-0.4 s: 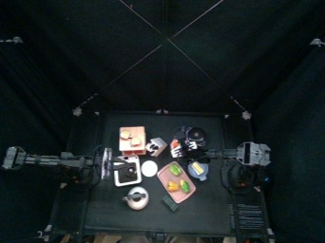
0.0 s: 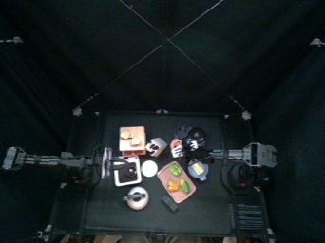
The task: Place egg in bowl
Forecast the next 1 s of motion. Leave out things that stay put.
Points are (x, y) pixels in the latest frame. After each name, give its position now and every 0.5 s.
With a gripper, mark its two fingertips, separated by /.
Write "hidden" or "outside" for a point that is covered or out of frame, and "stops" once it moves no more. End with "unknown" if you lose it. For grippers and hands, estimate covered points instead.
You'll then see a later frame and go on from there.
brown egg: (176, 144) (186, 159) (191, 163)
right gripper: (175, 148)/(180, 142) (184, 163)/(189, 157) (189, 166)/(194, 160)

